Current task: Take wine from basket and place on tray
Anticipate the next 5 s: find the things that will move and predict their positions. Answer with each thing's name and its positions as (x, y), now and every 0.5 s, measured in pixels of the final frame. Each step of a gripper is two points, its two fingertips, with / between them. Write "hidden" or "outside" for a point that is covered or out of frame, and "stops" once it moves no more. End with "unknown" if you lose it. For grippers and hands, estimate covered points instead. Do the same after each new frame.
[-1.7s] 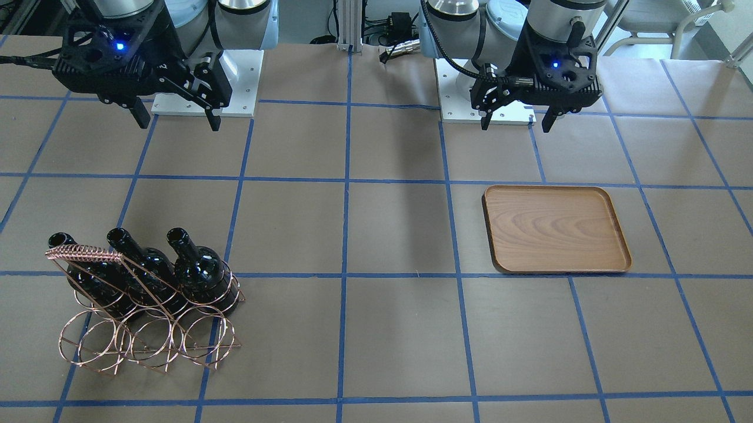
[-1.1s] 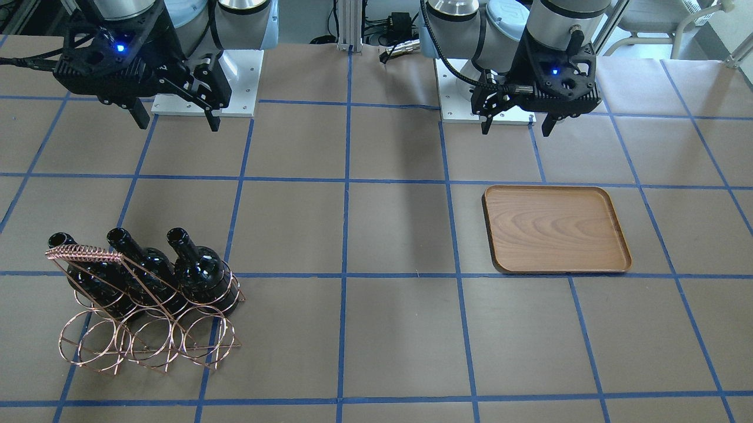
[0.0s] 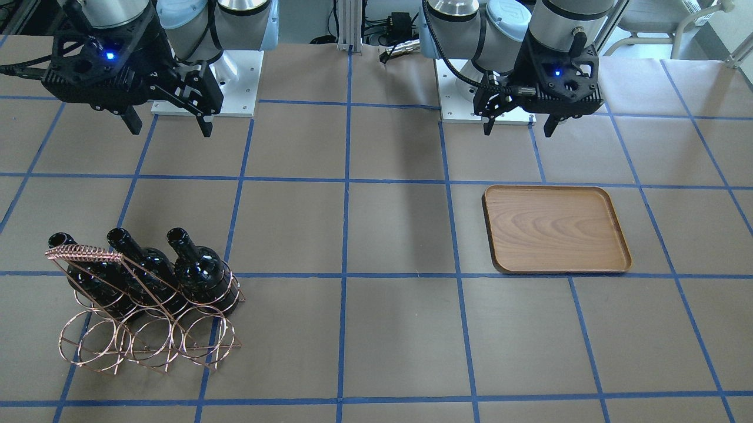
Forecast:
dark wine bottle: (151, 275) (151, 275) (151, 275) (151, 275) (151, 275) (147, 270) (129, 243) (145, 211) (198, 173) (252, 148) (313, 167)
robot's right gripper: (204, 133)/(138, 130) (153, 175)/(87, 175) (147, 220)/(85, 222) (147, 236)/(92, 238) (136, 245)/(106, 246) (127, 242)/(107, 243) (103, 216)/(79, 217) (95, 137)/(68, 137) (146, 91)/(123, 91) (251, 105)/(231, 104) (322, 132)/(304, 129)

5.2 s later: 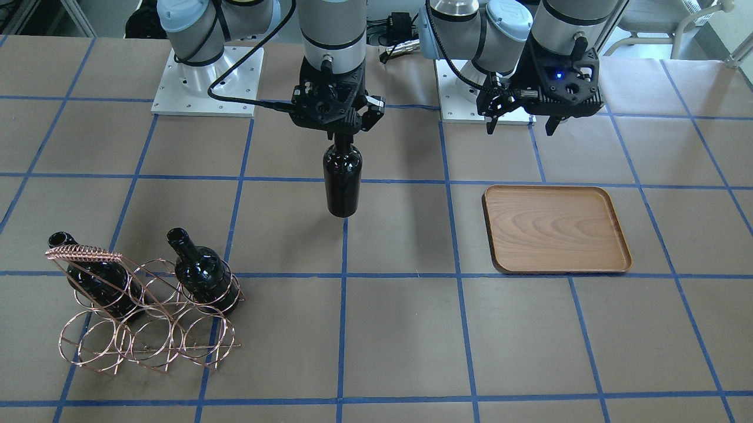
dark wine bottle: (342, 176) (362, 166) stops
robot's left gripper: (546, 132)/(491, 131) (548, 132)/(493, 131) (545, 133)/(491, 132) (545, 132)/(491, 131) (544, 131)/(490, 130) (548, 133)/(494, 132) (508, 130)/(455, 127) (437, 110)/(385, 104) (401, 117)/(351, 108) (389, 140)/(342, 132) (382, 139)/(338, 130)
robot's right gripper: (347, 138)/(330, 135) (372, 131)/(356, 128) (373, 127)/(357, 124) (374, 127)/(358, 125) (382, 129)/(345, 123) (358, 135)/(305, 131) (275, 133)/(213, 132) (235, 133)/(169, 129) stops

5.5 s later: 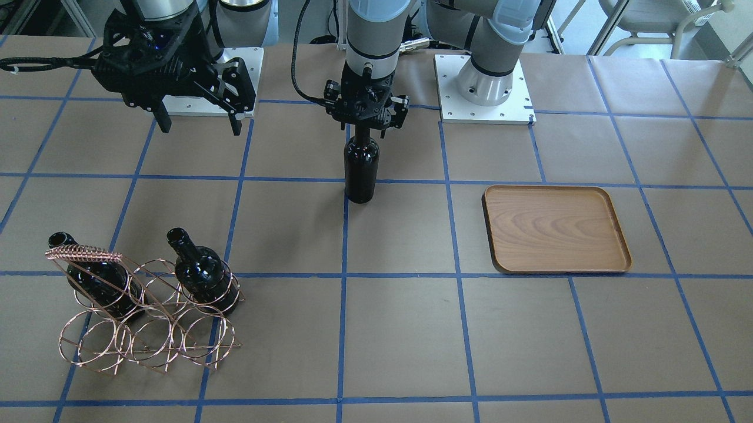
dark wine bottle: (361, 163) (360, 163) (399, 178) (464, 204) (522, 218) (561, 209) (576, 204) stops
robot's left gripper: (381, 135)/(342, 128) (370, 135)/(353, 131) (376, 138)/(360, 134) (451, 167)/(433, 164) (567, 186)/(548, 184) (618, 180)/(601, 177) (614, 179)/(598, 176) (615, 180)/(597, 176) (635, 163)/(590, 155) (621, 128)/(568, 125) (557, 119)/(501, 117)

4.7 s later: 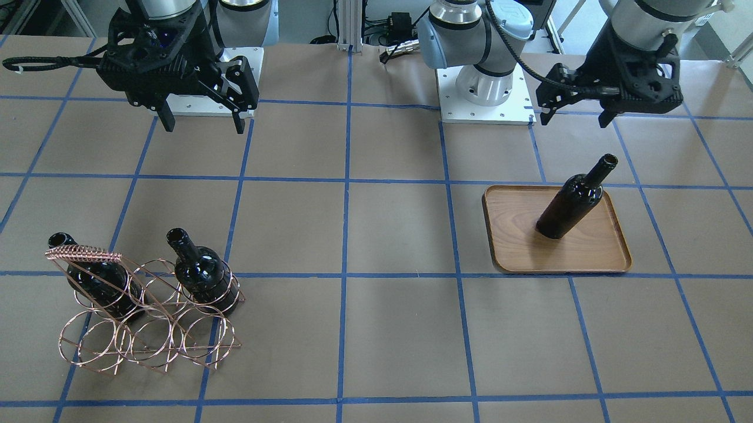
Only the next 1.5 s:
robot's left gripper: (599, 124)/(545, 122) (542, 117)/(486, 115) (529, 109)/(473, 104) (526, 109)/(469, 103)

